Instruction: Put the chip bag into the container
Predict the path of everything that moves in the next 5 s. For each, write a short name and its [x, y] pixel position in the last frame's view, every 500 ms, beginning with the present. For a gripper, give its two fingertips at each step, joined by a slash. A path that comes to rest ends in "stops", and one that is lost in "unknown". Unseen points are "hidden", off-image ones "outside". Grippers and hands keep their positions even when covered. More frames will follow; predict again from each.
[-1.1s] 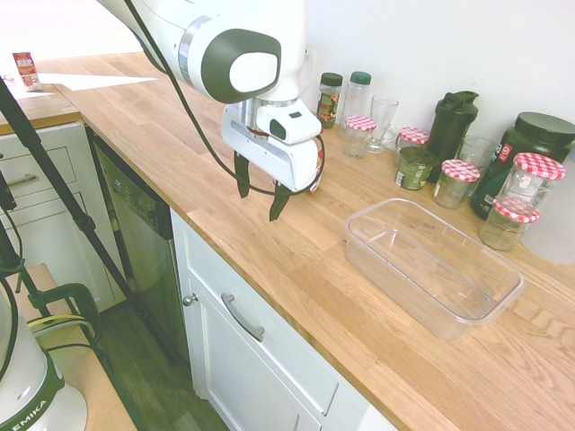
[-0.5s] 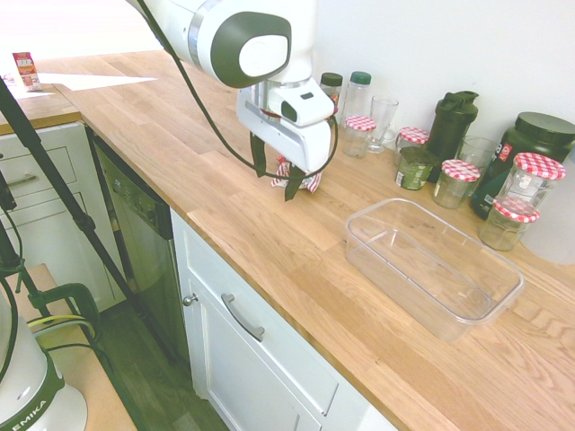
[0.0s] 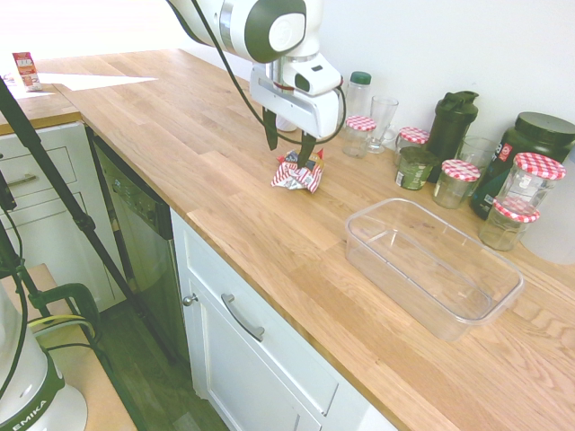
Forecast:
red and white chip bag: [298, 171] [298, 171] [298, 171] [299, 171] [299, 171] [300, 171] [306, 170] [314, 167] [338, 169] [367, 170] [396, 172]
gripper: [301, 164]/[275, 147] [296, 167]/[270, 156] [296, 176]/[271, 164] [295, 181]/[275, 172] [286, 179]/[276, 175] [280, 180]/[280, 180] [292, 164]/[292, 164] [309, 137]/[309, 137] [333, 127]/[333, 127] [368, 116]/[368, 116] [414, 119]/[414, 119]

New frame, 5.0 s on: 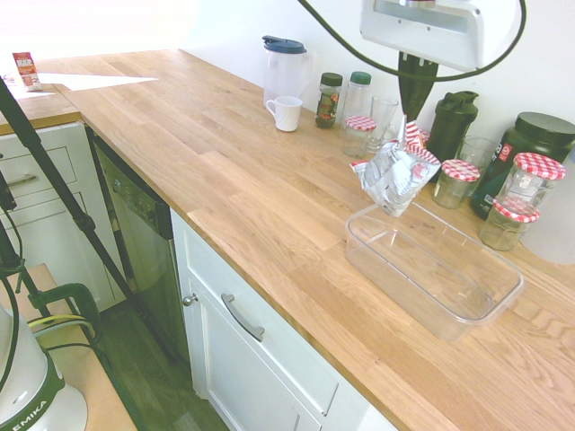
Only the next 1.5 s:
red and white chip bag: [396, 172] [413, 193] [429, 213] [440, 226]
gripper: [414, 119]/[414, 119] [452, 150]/[452, 150] [454, 176]/[454, 176] [450, 183]/[450, 183]

